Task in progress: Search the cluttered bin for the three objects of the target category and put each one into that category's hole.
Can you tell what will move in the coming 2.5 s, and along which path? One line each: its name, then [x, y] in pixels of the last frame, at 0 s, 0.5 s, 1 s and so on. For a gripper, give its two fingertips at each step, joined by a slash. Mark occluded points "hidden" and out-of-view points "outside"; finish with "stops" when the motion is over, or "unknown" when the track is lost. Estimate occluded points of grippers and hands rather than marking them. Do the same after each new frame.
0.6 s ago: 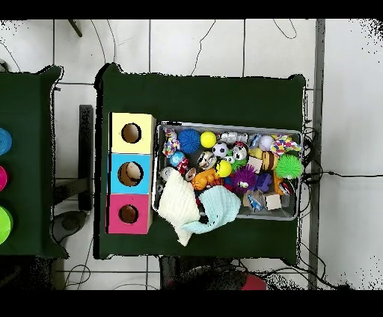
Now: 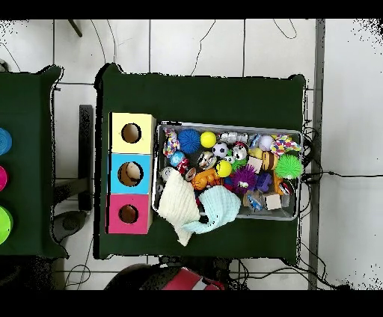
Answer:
gripper: [209, 267]/[220, 271] [211, 269]/[223, 273] [213, 274]/[225, 279] [218, 266]/[229, 271] [224, 252]/[236, 257] [227, 241]/[238, 245]

